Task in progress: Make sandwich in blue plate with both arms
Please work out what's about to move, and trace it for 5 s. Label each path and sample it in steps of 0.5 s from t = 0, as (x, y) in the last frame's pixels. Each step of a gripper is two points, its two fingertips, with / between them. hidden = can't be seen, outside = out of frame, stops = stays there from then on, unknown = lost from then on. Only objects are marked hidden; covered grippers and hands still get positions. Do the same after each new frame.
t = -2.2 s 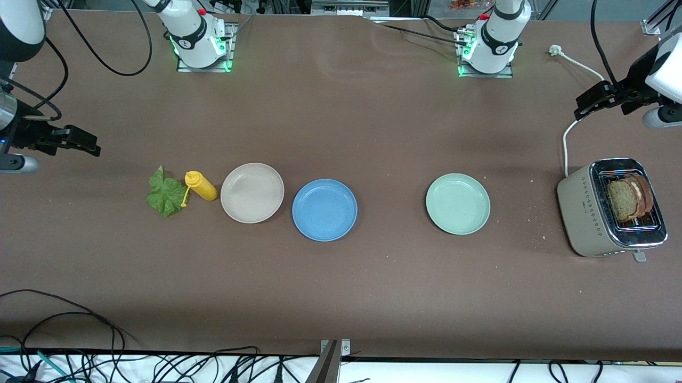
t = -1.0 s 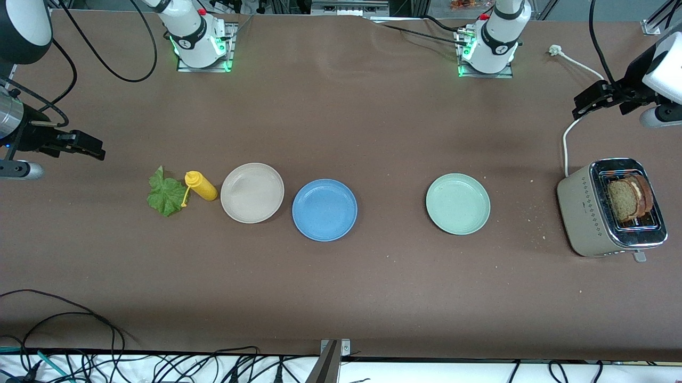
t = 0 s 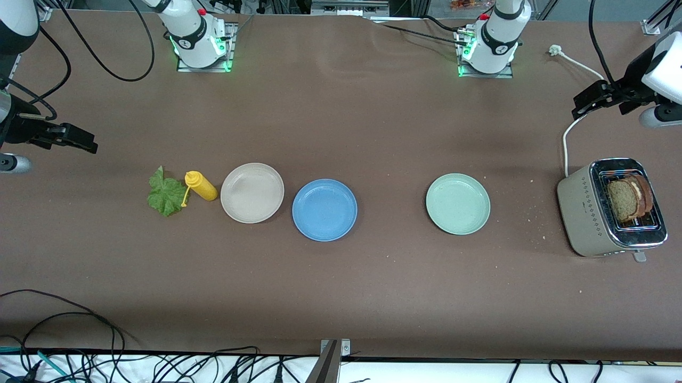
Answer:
robot's left gripper: (575, 115)/(619, 110) (575, 115)/(619, 110) (575, 115)/(619, 110) (575, 115)/(619, 110) (575, 115)/(619, 110) (575, 115)/(619, 110) (576, 117)/(620, 111) (577, 136)/(619, 129) (599, 167)/(640, 161) (589, 185)/(625, 181) (596, 186)/(633, 183)

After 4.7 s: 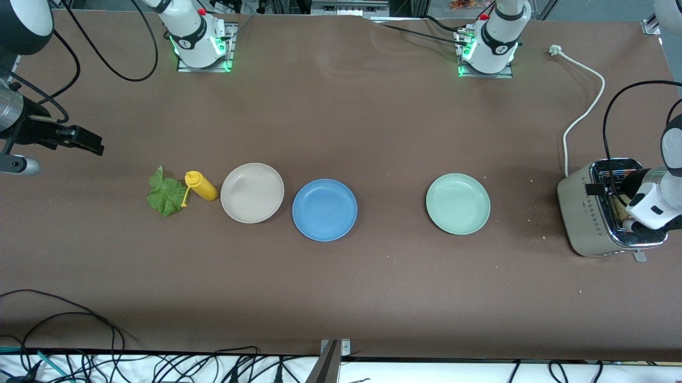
brown bread slice: (623, 200) (623, 200) (623, 200) (623, 200) (621, 199) (620, 198) (618, 198) (633, 174) (621, 171) (564, 179) (514, 187)
robot's left gripper: (589, 187)/(625, 183) (602, 185)/(639, 183) (608, 183)/(645, 182) (608, 186)/(643, 185) (618, 185)/(631, 185) (624, 184)/(630, 184) (627, 185)/(628, 185) (662, 156)/(663, 156) (656, 144)/(657, 144) (593, 157)/(594, 157) (539, 167)/(540, 167)
robot's right gripper: (57, 146)/(99, 151) (58, 146)/(100, 151) (58, 146)/(100, 151) (58, 146)/(100, 151) (59, 146)/(101, 151) (64, 149)/(106, 153) (75, 151)/(117, 154) stops

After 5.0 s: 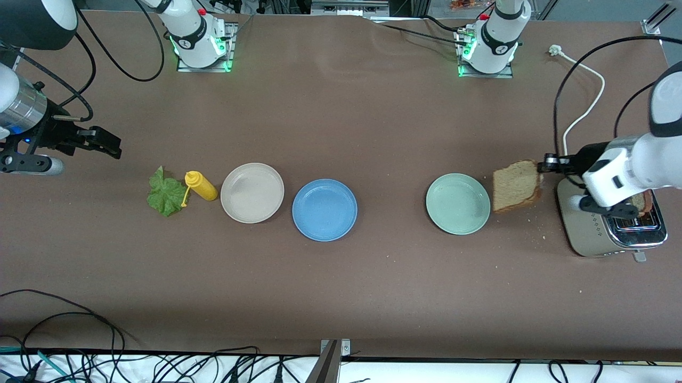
brown bread slice: (517, 186) (460, 197) (404, 206) (355, 212) (337, 202) (326, 202) (319, 203) (325, 207) stops
robot's left gripper: (543, 166)/(543, 166) (478, 180)/(479, 180) (422, 193)/(422, 193) (374, 195)/(374, 195) (353, 186)/(354, 186) (334, 187)/(334, 187) (329, 186)/(330, 187) (335, 192)/(336, 192) (349, 212)/(365, 211) (408, 233)/(432, 239) (458, 196)/(486, 206)

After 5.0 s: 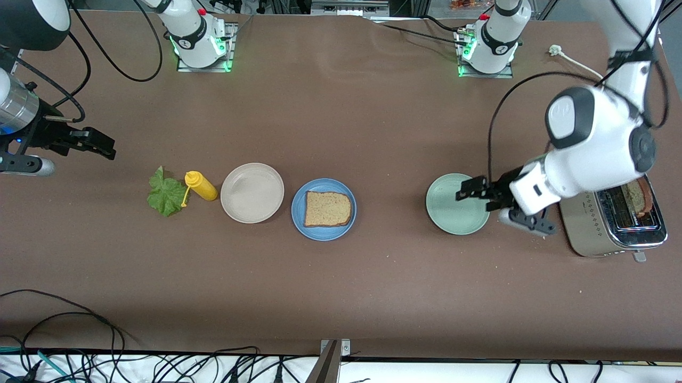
green lettuce leaf: (166, 194) (166, 194) (166, 194) (166, 194) (166, 194) (159, 195) (150, 198) (176, 199) (236, 199) (304, 203) (322, 210)
robot's left gripper: (455, 199)/(482, 208) (519, 157)/(556, 170) (550, 131)/(591, 142) (561, 131)/(603, 138) (560, 128)/(601, 131) stops
robot's right gripper: (69, 152)/(111, 156) (82, 160)/(123, 160) (82, 172)/(117, 171) (121, 185)/(151, 184) (147, 186)/(172, 185) (156, 186)/(163, 186) (150, 191)/(152, 191) (149, 195)/(151, 194) (237, 191)/(240, 191) (304, 201)/(306, 201) (308, 205)/(321, 201)

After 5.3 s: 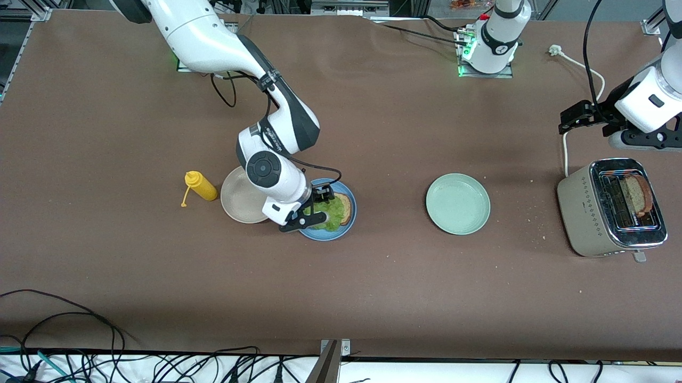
robot's right gripper: (303, 207)/(326, 200) (257, 190)/(289, 182) (181, 160)/(217, 152) (115, 169)/(146, 153) (116, 184)/(133, 161) (147, 200)/(153, 173) (171, 197)/(170, 168) (186, 203)/(185, 174) (200, 198)/(198, 170) (207, 188)/(206, 178) (206, 192)/(205, 190)

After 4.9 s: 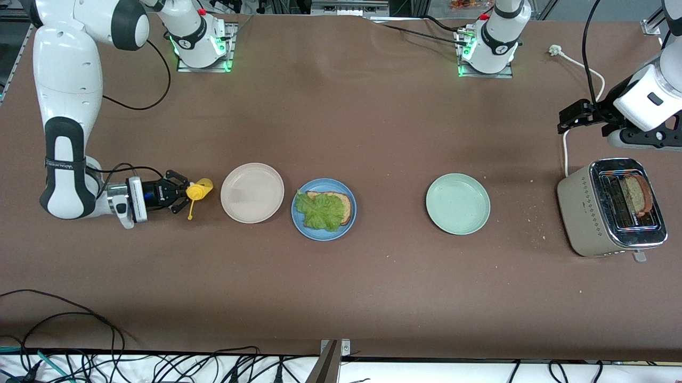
yellow mustard bottle: (199, 190) (216, 198) (237, 203) (256, 199) (261, 194) (255, 193) (236, 190) (216, 187) (195, 182) (192, 183) (199, 188)
robot's left gripper: (560, 129)/(601, 132) (560, 129)/(601, 132) (560, 129)/(601, 132) (559, 129)/(601, 132) (559, 129)/(601, 132) (557, 129)/(599, 132) (560, 130)/(602, 133) (577, 147)/(619, 147) (613, 172)/(652, 172) (630, 183)/(670, 183) (626, 189)/(661, 189)
robot's right gripper: (205, 188)/(205, 186) (215, 199)/(215, 197) (240, 203)/(241, 201) (266, 198)/(267, 196) (267, 197)/(268, 195) (269, 196)/(269, 194) (265, 189)/(266, 187) (224, 184)/(224, 181) (194, 178)/(193, 175) (194, 178)/(193, 175) (207, 186)/(206, 184)

